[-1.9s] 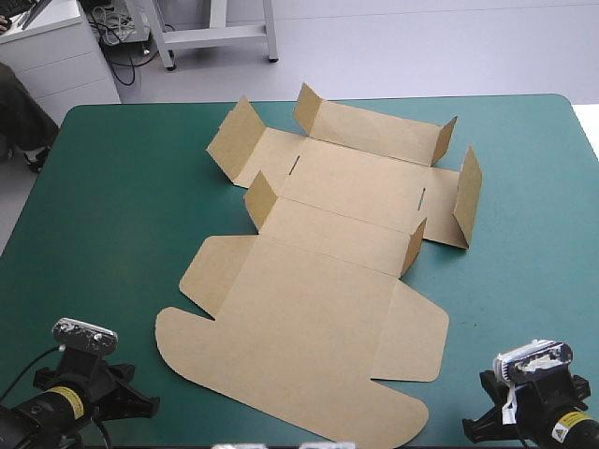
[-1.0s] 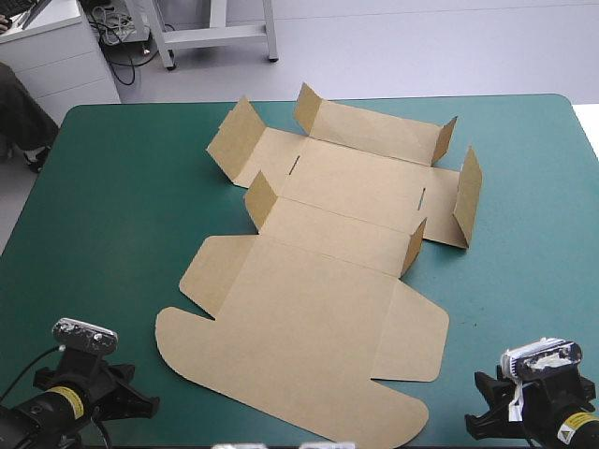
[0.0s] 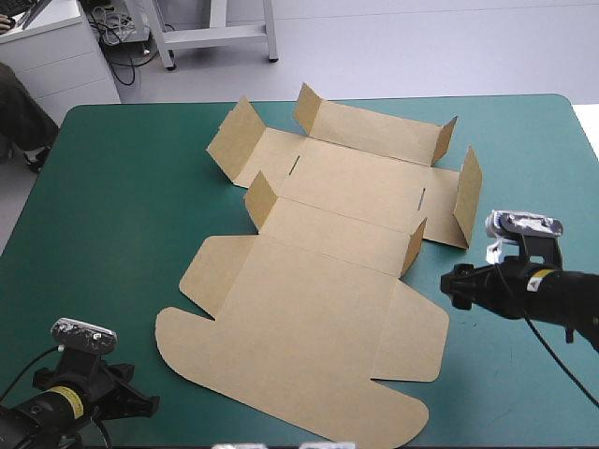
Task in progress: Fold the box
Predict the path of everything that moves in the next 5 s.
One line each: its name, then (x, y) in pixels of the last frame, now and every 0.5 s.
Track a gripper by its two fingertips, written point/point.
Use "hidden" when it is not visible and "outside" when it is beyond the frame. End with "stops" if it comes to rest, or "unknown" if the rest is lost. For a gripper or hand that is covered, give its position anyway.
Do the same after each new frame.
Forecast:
brown cardboard box: (323, 264) (323, 264) (323, 264) (328, 267) (353, 266) (352, 272) (344, 280) (348, 287) stops
right gripper: (455, 302)/(459, 280) (421, 254)/(435, 244) (407, 237)/(419, 234) (410, 229)/(416, 226) (408, 189)/(412, 186) (372, 179)/(373, 174) (344, 186)/(344, 181) (344, 194)/(344, 189) (355, 190)/(351, 169) (411, 186)/(421, 170) (468, 231)/(481, 216)

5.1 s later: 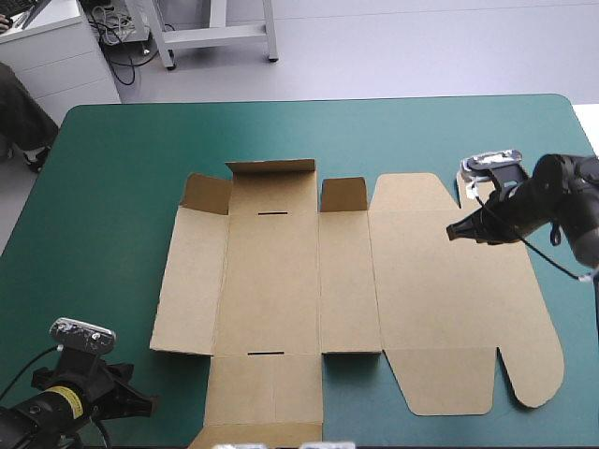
left gripper: (110, 379)/(118, 381) (123, 332)/(130, 335) (136, 285)/(142, 289) (140, 256)/(144, 261) (128, 254)/(129, 259) (117, 253)/(114, 258) (174, 299)/(154, 317) (200, 314)/(180, 328) (205, 307)/(195, 316) (200, 304)/(198, 307) (193, 283)/(191, 286)
right gripper: (477, 239)/(490, 224) (482, 284)/(495, 270) (487, 328)/(499, 315) (490, 357)/(501, 345) (489, 361)/(500, 349) stops

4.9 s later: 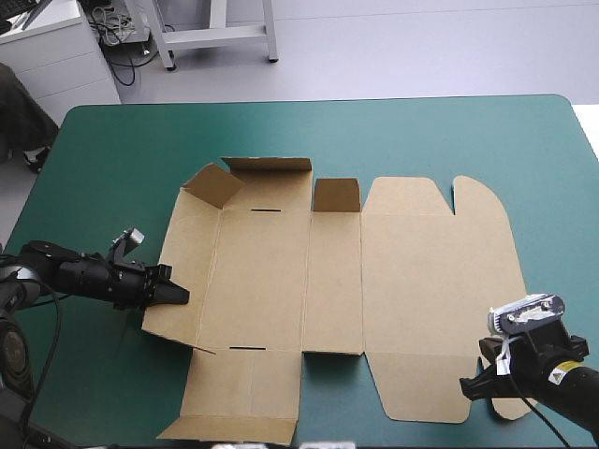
brown cardboard box: (335, 289) (351, 272) (346, 268) (344, 272) (345, 290) (345, 308) (343, 316) (342, 316) stops
left gripper: (189, 297)/(187, 299) (204, 248)/(202, 251) (214, 206)/(212, 205) (251, 178)/(249, 175) (293, 187)/(293, 181) (305, 201)/(306, 193) (308, 204)/(310, 196) (306, 203)/(308, 196) (306, 202)/(308, 195) stops
right gripper: (488, 366)/(499, 354) (488, 366)/(499, 354) (496, 335)/(503, 325) (506, 313)/(511, 306) (514, 309)/(519, 303) (517, 307)/(521, 301) (517, 304)/(522, 297) (512, 281)/(516, 273) (499, 232)/(502, 219) (484, 171)/(487, 146) (461, 153)/(463, 131)

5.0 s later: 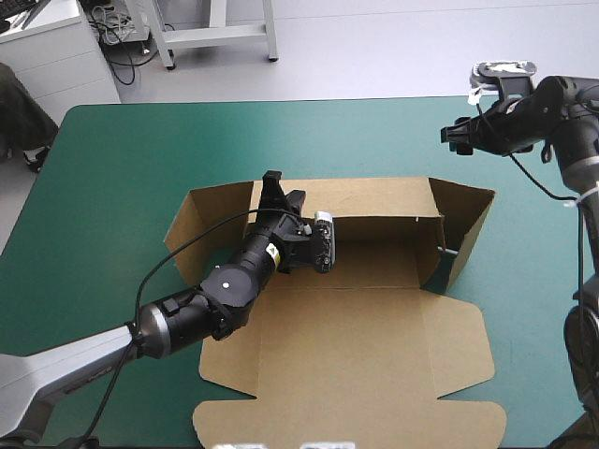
brown cardboard box: (339, 312) (338, 311) (335, 311) (333, 311) (332, 310) (331, 310) (330, 310) (330, 307) (342, 297) (354, 286) (363, 280)
left gripper: (301, 200)/(303, 193) (299, 199)/(301, 192) (297, 198)/(298, 191) (296, 198)/(297, 191) (295, 198)/(297, 190) (294, 197)/(296, 190) (294, 197)/(296, 190) (290, 199)/(292, 191) (295, 216)/(299, 193) (300, 233)/(307, 196) (295, 241)/(290, 192)
right gripper: (459, 152)/(461, 131) (466, 174)/(472, 153) (460, 193)/(464, 177) (454, 223)/(454, 204) (439, 234)/(440, 221) (423, 245)/(425, 238) (394, 252)/(407, 242) (406, 227)/(414, 224) (414, 218)/(421, 215) (421, 209)/(428, 207) (427, 203)/(433, 201)

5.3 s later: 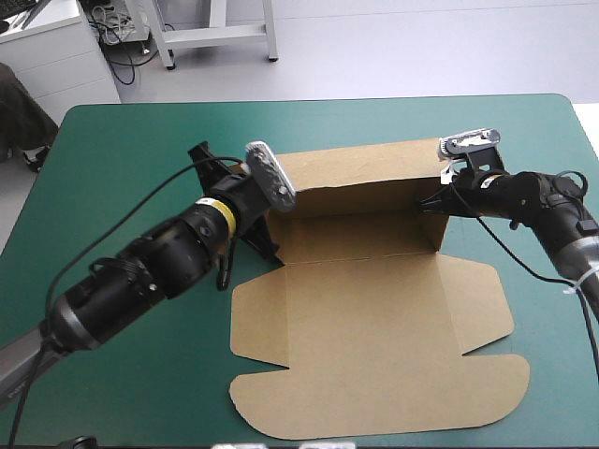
brown cardboard box: (362, 282) (361, 282) (362, 287) (364, 295) (365, 297) (361, 303) (361, 303) (361, 304) (366, 301) (379, 294) (395, 249)
left gripper: (271, 232)/(238, 178) (139, 177)/(90, 158) (96, 239)/(74, 232) (77, 278)/(68, 277) (75, 277)/(67, 276) stops
right gripper: (427, 205)/(433, 203) (427, 206)/(433, 204) (426, 204)/(433, 203) (427, 197)/(433, 195) (422, 189)/(431, 187) (401, 190)/(419, 185) (403, 198)/(418, 194) (406, 207)/(416, 204) (415, 206)/(421, 204) (432, 191)/(438, 189) (482, 156)/(489, 154)

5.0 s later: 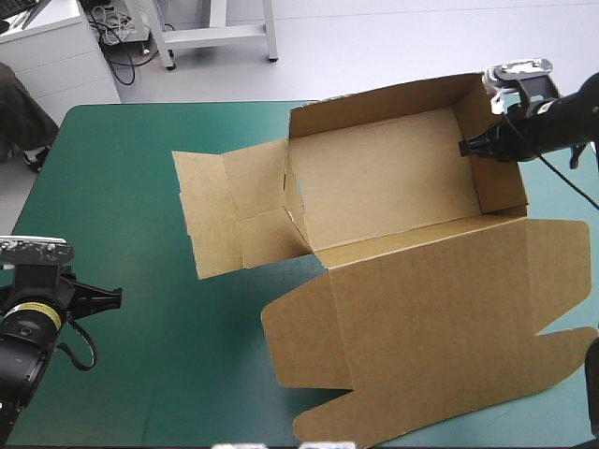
brown cardboard box: (395, 249) (389, 262) (382, 278) (381, 294) (398, 296) (408, 293) (414, 281) (409, 268) (399, 255) (390, 243) (381, 230)
left gripper: (73, 281)/(66, 280) (99, 282)/(90, 281) (127, 283)/(118, 281) (178, 284)/(172, 279) (223, 275)/(220, 270) (253, 269)/(250, 262) (275, 262)/(271, 246) (276, 254)/(270, 224) (280, 229)/(272, 203) (287, 201)/(276, 182) (293, 172)/(279, 161)
right gripper: (483, 155)/(490, 153) (494, 155)/(501, 153) (500, 163)/(508, 160) (494, 181)/(501, 179) (493, 183)/(501, 181) (493, 179)/(500, 176) (494, 168)/(501, 165) (492, 159)/(499, 157) (482, 149)/(490, 147) (471, 139)/(479, 136) (460, 128)/(468, 126)

